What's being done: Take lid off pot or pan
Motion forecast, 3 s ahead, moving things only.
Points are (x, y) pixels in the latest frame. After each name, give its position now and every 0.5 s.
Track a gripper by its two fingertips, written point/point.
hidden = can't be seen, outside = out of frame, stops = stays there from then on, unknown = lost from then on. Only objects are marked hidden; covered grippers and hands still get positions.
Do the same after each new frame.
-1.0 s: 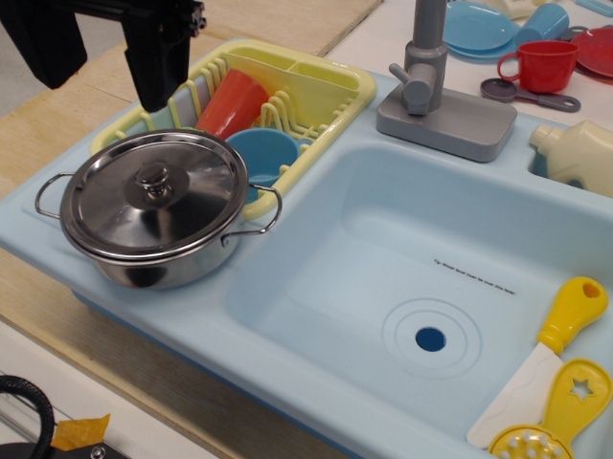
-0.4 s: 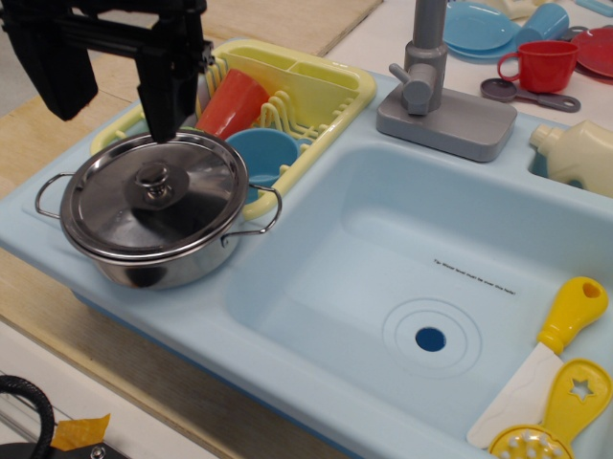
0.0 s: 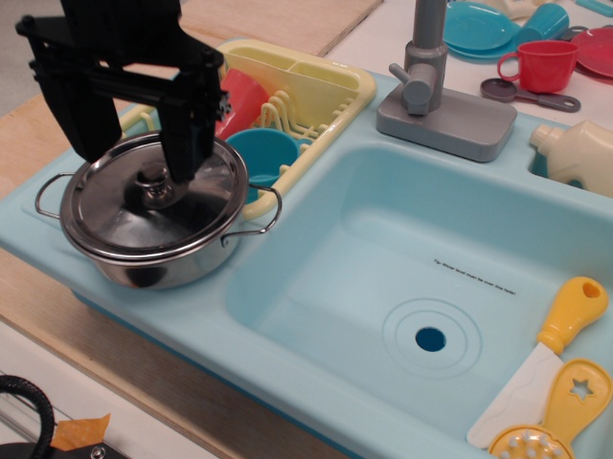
steel pot lid: (154, 193) (154, 193) (154, 193) (183, 160) (266, 193) (348, 226) (370, 247)
black robot gripper: (92, 160)/(181, 182) (109, 184)/(178, 201) (138, 204)/(161, 208) (165, 165)/(189, 170) (247, 199)/(270, 204) (328, 233)/(352, 238) (350, 251)/(373, 256)

